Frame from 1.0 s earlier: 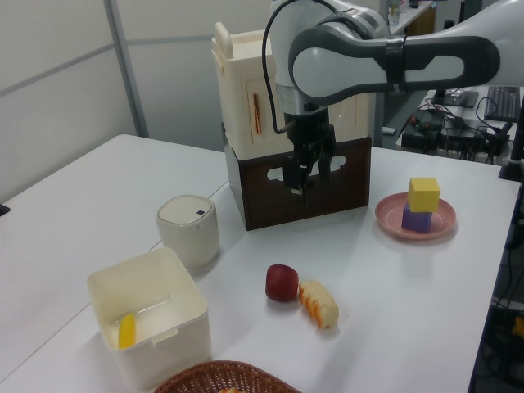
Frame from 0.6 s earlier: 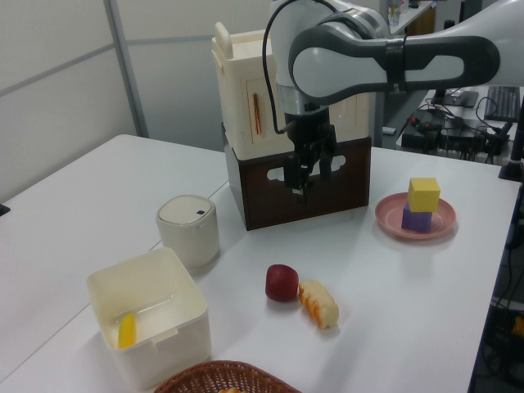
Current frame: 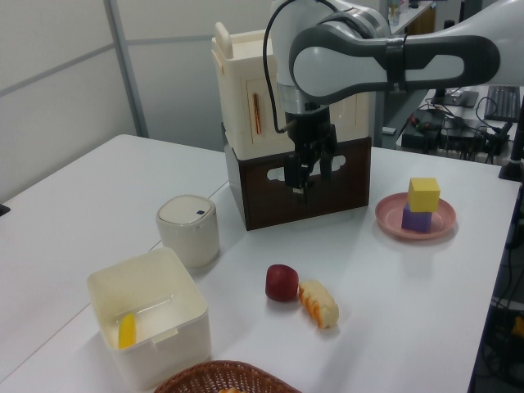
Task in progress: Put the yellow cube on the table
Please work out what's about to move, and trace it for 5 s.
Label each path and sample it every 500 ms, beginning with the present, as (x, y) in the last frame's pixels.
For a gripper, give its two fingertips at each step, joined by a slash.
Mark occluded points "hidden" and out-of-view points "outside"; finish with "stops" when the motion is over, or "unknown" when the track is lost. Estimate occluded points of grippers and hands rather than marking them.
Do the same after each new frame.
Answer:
yellow cube: (423, 195) (423, 195) (423, 195) (423, 195) (423, 195) (423, 195) (423, 195) (423, 195) (422, 193) (380, 199) (341, 232)
gripper: (326, 178)/(304, 201) (328, 187)/(312, 210) (341, 211)/(318, 233) (343, 246)/(310, 264) (361, 220)/(334, 237) (400, 188)/(390, 208) (426, 170)/(425, 189) (425, 176)/(424, 196) (423, 185)/(423, 197) (383, 189)/(379, 201) (347, 209)/(338, 222)

